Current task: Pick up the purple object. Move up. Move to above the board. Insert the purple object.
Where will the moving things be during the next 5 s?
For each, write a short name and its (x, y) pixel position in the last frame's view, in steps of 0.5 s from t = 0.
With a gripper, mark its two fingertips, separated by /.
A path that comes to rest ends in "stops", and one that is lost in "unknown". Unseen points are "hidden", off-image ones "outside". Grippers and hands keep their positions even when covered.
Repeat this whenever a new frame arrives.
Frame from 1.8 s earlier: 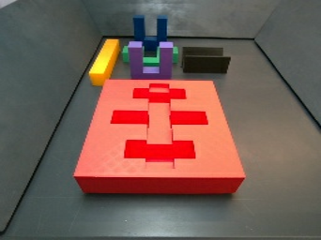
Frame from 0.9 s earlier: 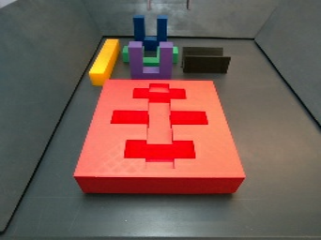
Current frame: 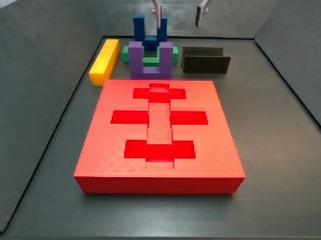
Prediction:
purple U-shaped block: (151, 63) (151, 63) (151, 63) (151, 62) (152, 62) (152, 61) (152, 60) (153, 60) (153, 63) (154, 50) (153, 11)
gripper: (197, 24)/(160, 25) (194, 33)/(157, 33) (188, 40)/(152, 38) (185, 51)/(150, 48) (183, 60)/(150, 57) (183, 62)/(150, 58) (176, 59)/(161, 58) (175, 59)/(160, 58) (176, 61)/(161, 60) (179, 49)/(163, 48) outside

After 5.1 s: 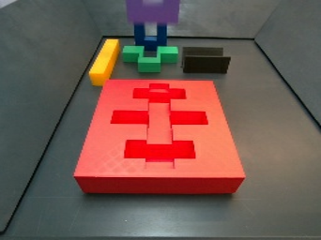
purple U-shaped block: (152, 2) hidden hidden hidden (130, 1) (147, 9) (159, 31) (173, 68) (169, 97) (161, 117) (155, 124)
gripper: outside outside outside outside outside outside (214, 17)/(175, 18) (220, 65)/(186, 65) (213, 93)/(182, 93) (201, 113)/(173, 114) (195, 120)/(166, 120)

